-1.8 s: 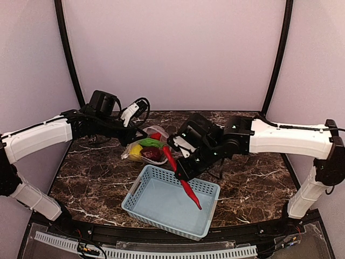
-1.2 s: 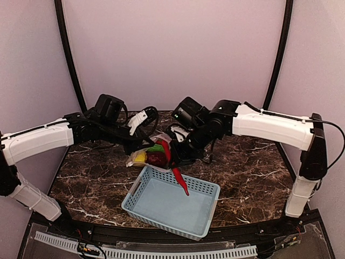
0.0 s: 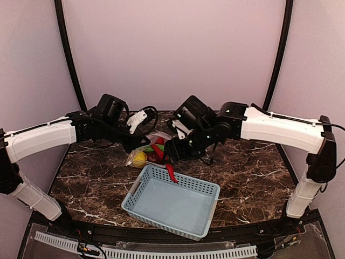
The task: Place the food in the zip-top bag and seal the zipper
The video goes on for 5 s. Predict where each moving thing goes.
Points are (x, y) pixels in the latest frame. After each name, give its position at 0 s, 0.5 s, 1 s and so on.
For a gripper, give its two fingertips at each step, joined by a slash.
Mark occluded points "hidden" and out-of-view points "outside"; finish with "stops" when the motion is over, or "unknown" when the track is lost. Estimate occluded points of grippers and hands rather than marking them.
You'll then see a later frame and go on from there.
clear zip-top bag: (151, 150) (152, 150) (152, 150) (152, 151) (151, 152) (150, 151) (151, 150) (153, 149) (152, 149) (151, 145) (152, 136)
red chili pepper: (165, 163) (165, 162) (164, 161) (164, 158) (163, 154) (160, 150) (160, 150) (161, 152) (160, 152) (160, 148) (160, 137)
yellow toy fruit: (139, 159) (139, 159) (139, 159) (139, 159) (140, 159) (139, 158) (138, 159) (138, 158) (138, 158) (139, 157) (146, 154)
dark red apple: (154, 157) (154, 157) (154, 157) (155, 158) (155, 158) (155, 157) (154, 156) (154, 156) (153, 156) (154, 153) (160, 147)
orange carrot with green top: (149, 149) (149, 149) (149, 150) (149, 150) (149, 150) (148, 150) (146, 149) (146, 149) (145, 149) (147, 150) (156, 154)
robot's left gripper: (149, 142)/(149, 142) (149, 142)/(149, 142) (149, 142)/(149, 142) (151, 144)/(152, 144) (153, 145)/(153, 146) (153, 145)/(153, 146) (149, 142)/(149, 142) (149, 141)/(149, 142) (148, 141)/(149, 141) (148, 141)/(149, 141) (153, 106)/(153, 106)
robot's right gripper: (163, 161)/(179, 159) (168, 180)/(181, 178) (171, 182)/(174, 182) (174, 169)/(175, 169) (172, 165)/(173, 165) (166, 158)/(169, 157) (169, 154)/(182, 149) (176, 154)/(183, 153) (175, 157)/(177, 157) (174, 155)/(174, 155) (173, 118)/(173, 118)

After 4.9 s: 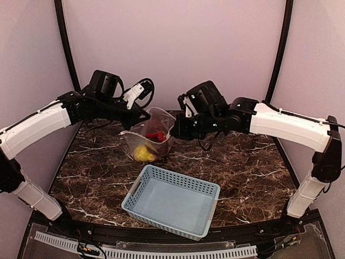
clear zip-top bag: (150, 135) (159, 136) (168, 137) (173, 138) (173, 138) (173, 138) (174, 137) (177, 136) (180, 138) (180, 140) (180, 141)
red chili pepper: (158, 137) (166, 138) (174, 139) (180, 140) (180, 139) (180, 139) (180, 139) (183, 138) (187, 135) stops
yellow toy fruit: (143, 153) (151, 156) (159, 158) (164, 159) (164, 159) (164, 159) (164, 159) (163, 157) (163, 156) (161, 157) (160, 158)
dark red apple: (157, 147) (167, 149) (177, 151) (183, 153) (183, 153) (183, 153) (183, 152) (182, 151) (182, 151) (181, 152) (180, 154)
orange carrot with green top: (153, 153) (164, 158) (176, 164) (183, 167) (183, 167) (183, 167) (183, 167) (182, 166) (181, 166) (180, 167) (178, 169)
robot's left gripper: (150, 118)/(150, 118) (165, 117)/(165, 117) (156, 108)/(167, 118) (128, 126)/(141, 135) (135, 139)/(142, 141) (143, 137)/(147, 137) (147, 137)/(148, 137) (150, 130)/(150, 130) (151, 129)/(151, 130) (149, 134)/(149, 134) (149, 135)/(149, 135)
robot's right gripper: (171, 132)/(171, 132) (184, 125)/(184, 125) (189, 125)/(189, 125) (189, 125)/(189, 125) (189, 125)/(189, 125) (189, 124)/(189, 124) (191, 124)/(191, 124) (196, 114)/(207, 117) (177, 112)/(187, 104) (152, 116)/(157, 105) (151, 126)/(154, 118)

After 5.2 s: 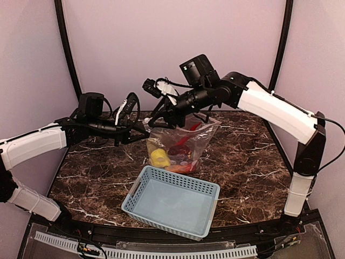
clear zip-top bag: (180, 141) (180, 141) (180, 141) (181, 141) (181, 141) (182, 140) (182, 140) (181, 140) (178, 140) (173, 140) (168, 139)
red chili pepper: (187, 135) (187, 135) (188, 135) (188, 136) (189, 137) (189, 137) (189, 137) (189, 137) (188, 138) (184, 140) (179, 140)
yellow toy fruit: (160, 158) (160, 158) (160, 158) (160, 158) (160, 158) (161, 158) (161, 158) (160, 158) (159, 156) (154, 154) (149, 152)
dark red apple: (180, 154) (180, 154) (180, 154) (180, 154) (180, 154) (180, 154) (180, 154) (180, 154) (178, 154) (173, 153) (168, 152)
orange carrot with green top: (178, 169) (178, 169) (178, 169) (178, 169) (178, 169) (178, 169) (178, 169) (178, 168) (176, 168) (171, 167) (166, 166)
robot's left gripper: (149, 135)/(149, 135) (149, 136)/(149, 136) (149, 136)/(149, 137) (148, 132)/(149, 137) (149, 127)/(151, 131) (151, 123)/(151, 124) (151, 124)/(151, 124) (150, 121)/(150, 121) (147, 118)/(147, 118) (142, 115)/(142, 115) (136, 113)/(136, 113)
robot's right gripper: (150, 125)/(152, 117) (146, 124)/(148, 116) (147, 125)/(148, 120) (149, 125)/(149, 124) (152, 119)/(152, 118) (152, 118)/(152, 117) (152, 118)/(153, 117) (155, 116)/(156, 115) (157, 116)/(158, 115) (161, 116)/(161, 115) (164, 117)/(165, 116)

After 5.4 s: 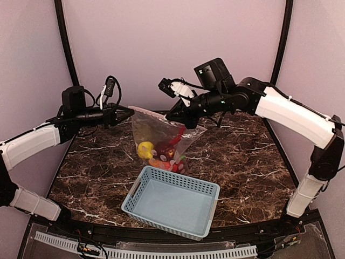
clear zip-top bag: (164, 139) (158, 137) (153, 136) (150, 135) (149, 136) (149, 139) stops
red chili pepper: (176, 139) (171, 138) (167, 138) (165, 139) stops
yellow toy fruit: (146, 150) (141, 148) (137, 146) (134, 145) (134, 145) (133, 146) (134, 148) stops
dark red apple: (164, 151) (160, 149) (155, 147) (150, 146) stops
orange carrot with green top: (163, 165) (158, 163) (153, 161) (149, 160) (150, 160) (149, 161) (150, 162) stops
robot's left gripper: (133, 111)/(133, 111) (127, 109)/(128, 110) (122, 107)/(122, 108) (120, 106)/(120, 106) (112, 101)/(119, 106) (146, 95)/(153, 112) (169, 119)/(173, 131) (170, 125)/(170, 126) (169, 125)/(169, 125) (169, 125)/(169, 126) (174, 124)/(176, 131)
robot's right gripper: (168, 117)/(168, 116) (173, 119)/(173, 118) (179, 121)/(179, 120) (182, 123)/(183, 122) (181, 125)/(182, 124) (177, 127)/(178, 126) (178, 126)/(179, 125) (179, 131)/(184, 124) (183, 129)/(186, 124) (182, 129)/(182, 129) (182, 128)/(182, 128)

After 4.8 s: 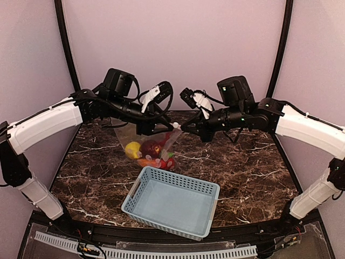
clear zip-top bag: (148, 141) (148, 141) (148, 141) (150, 141) (155, 141) (157, 142) (148, 143) (152, 144) stops
red chili pepper: (164, 141) (164, 141) (164, 141) (165, 141) (171, 141) (173, 140) (167, 139) (170, 141) (171, 142) stops
yellow toy fruit: (133, 150) (133, 150) (133, 150) (135, 152) (140, 154) (143, 156) stops
dark red apple: (150, 149) (150, 149) (151, 149) (153, 150) (159, 151) (161, 151) (157, 152) (159, 154) stops
orange carrot with green top: (150, 163) (150, 163) (151, 163) (153, 164) (160, 164) (163, 165) (161, 165) (163, 167) stops
robot's left gripper: (171, 122)/(173, 130) (177, 125)/(179, 131) (179, 125)/(180, 127) (180, 124)/(180, 126) (179, 120)/(179, 122) (172, 118)/(172, 120) (154, 120)/(154, 122) (161, 123)/(161, 124) (162, 123)/(162, 124) (162, 120)/(162, 125) (161, 120)/(161, 122)
robot's right gripper: (182, 128)/(182, 128) (182, 128)/(182, 128) (182, 127)/(182, 127) (185, 126)/(185, 126) (190, 121)/(190, 121) (196, 117)/(196, 117) (214, 109)/(215, 108) (183, 121)/(190, 115) (175, 127)/(175, 127) (175, 125)/(175, 125) (176, 123)/(176, 123)

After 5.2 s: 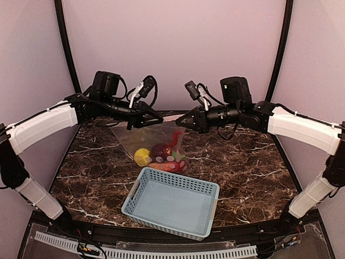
clear zip-top bag: (154, 142) (167, 141) (180, 141) (186, 141) (188, 140) (190, 140) (193, 140) (197, 143) (199, 149) (199, 150) (199, 152)
red chili pepper: (174, 141) (187, 141) (200, 141) (206, 140) (208, 139) (210, 140) (212, 140) (214, 143) (215, 149) stops
yellow toy fruit: (143, 157) (154, 159) (165, 161) (172, 162) (174, 161) (176, 160) (177, 160) (177, 161) stops
dark red apple: (161, 153) (173, 152) (185, 152) (191, 152) (194, 152) (195, 152) (197, 152) (198, 155) (198, 161) stops
orange carrot with green top: (164, 167) (175, 167) (187, 169) (193, 169) (196, 168) (197, 168) (199, 168) (199, 171) (199, 175) stops
robot's left gripper: (161, 119)/(161, 120) (161, 117)/(161, 118) (157, 115)/(157, 117) (151, 117)/(151, 119) (143, 119)/(147, 131) (152, 117)/(155, 123) (157, 120)/(157, 120) (162, 123)/(162, 123) (164, 132)/(164, 132) stops
robot's right gripper: (178, 122)/(178, 122) (194, 118)/(194, 118) (210, 115)/(210, 115) (218, 114)/(218, 114) (223, 113)/(223, 113) (222, 115)/(222, 115) (222, 114)/(222, 114) (211, 101)/(219, 95) (170, 126)/(175, 117) (163, 128)/(166, 123) (161, 127)/(161, 127)

